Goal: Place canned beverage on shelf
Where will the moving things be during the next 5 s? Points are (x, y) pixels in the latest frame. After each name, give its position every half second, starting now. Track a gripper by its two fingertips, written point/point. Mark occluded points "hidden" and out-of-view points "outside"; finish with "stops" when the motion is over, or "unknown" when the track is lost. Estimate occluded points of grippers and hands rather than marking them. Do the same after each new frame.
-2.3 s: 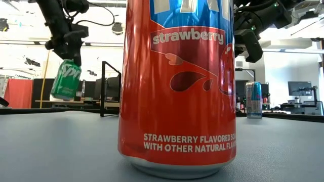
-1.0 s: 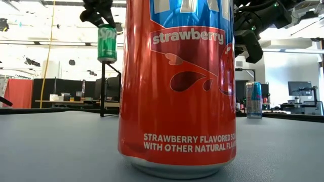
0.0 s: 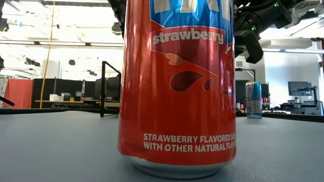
robot's left gripper: (142, 51)/(144, 47) (140, 65)/(141, 63) (141, 71)/(142, 69) (140, 71)/(143, 69) (140, 70)/(142, 68) (139, 64)/(142, 62) (133, 42)/(136, 39) (125, 15)/(124, 10) (106, 56)/(100, 61) (106, 62)/(103, 68) (106, 61)/(104, 67)
robot's right gripper: (188, 77)/(188, 77) (188, 77)/(188, 77) (188, 77)/(188, 77) (188, 77)/(188, 77) (188, 77)/(188, 77) (188, 77)/(188, 77) (176, 61)/(176, 61) (155, 67)/(155, 67) (142, 79)/(142, 79) (143, 79)/(143, 79) (141, 84)/(141, 84)

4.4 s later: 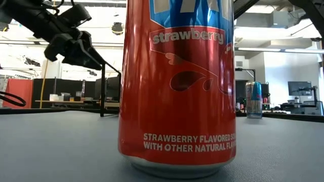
robot's left gripper: (106, 62)/(102, 68) (106, 61)/(104, 66) (107, 59)/(105, 65) (108, 59)/(104, 66) (108, 59)/(104, 66) (108, 59)/(104, 66) (108, 59)/(104, 66) (106, 62)/(103, 68) (103, 66)/(100, 72) stops
robot's right gripper: (143, 80)/(143, 80) (143, 83)/(143, 83) (135, 91)/(135, 91) (136, 89)/(136, 89) (136, 89)/(136, 89) (140, 89)/(140, 89) (137, 87)/(137, 87) (149, 77)/(149, 77) (194, 29)/(194, 29) (246, 36)/(246, 36) (251, 57)/(251, 57)

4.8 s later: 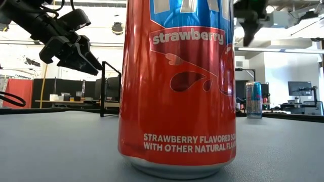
slim blue and silver can: (254, 100) (254, 100) (254, 100) (254, 100) (257, 99) (250, 85) hidden hidden hidden hidden hidden
robot's left gripper: (103, 67)/(98, 73) (103, 67)/(98, 73) (103, 67)/(97, 73) (103, 68)/(97, 73) (103, 68)/(97, 74) (103, 68)/(97, 74) (103, 68)/(96, 74) (102, 69)/(95, 74) (101, 70)/(94, 76) stops
robot's right gripper: (245, 52)/(245, 52) (247, 70)/(248, 70) (242, 82)/(252, 82) (242, 96)/(254, 95) (247, 95)/(255, 94) (248, 82)/(254, 82) (232, 51)/(238, 51) (205, 31)/(211, 34) (177, 52)/(182, 54) (174, 63)/(180, 65) (174, 77)/(180, 78)

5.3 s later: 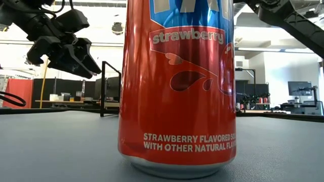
robot's right gripper: (175, 78)/(182, 78) (175, 77)/(179, 78) (174, 77)/(179, 78) (174, 77)/(179, 78) (177, 74)/(181, 75) (182, 74)/(181, 74) (179, 74)/(177, 73) (179, 74)/(178, 73) (177, 74)/(181, 74) (174, 73)/(179, 74) (174, 73)/(180, 74)

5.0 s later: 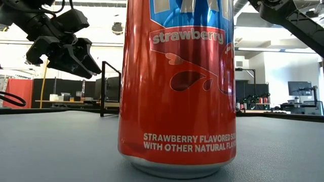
robot's right gripper: (174, 73)/(180, 74) (177, 74)/(178, 73) (179, 73)/(173, 71) (179, 73)/(172, 71) (176, 72)/(174, 72) (173, 72)/(174, 71) (170, 71)/(173, 71) (170, 71)/(175, 71) (170, 61)/(175, 62) (174, 64)/(176, 65) (170, 62)/(168, 61)

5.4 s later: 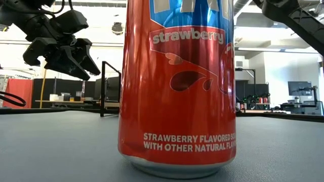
robot's right gripper: (172, 69)/(167, 68) (176, 73)/(172, 71) (174, 73)/(172, 73) (173, 73)/(175, 74) (169, 72)/(177, 74) (167, 71)/(177, 75) (165, 71)/(177, 74) (163, 68)/(174, 74) (168, 69)/(179, 75) (170, 61)/(180, 68) (179, 60)/(185, 64)

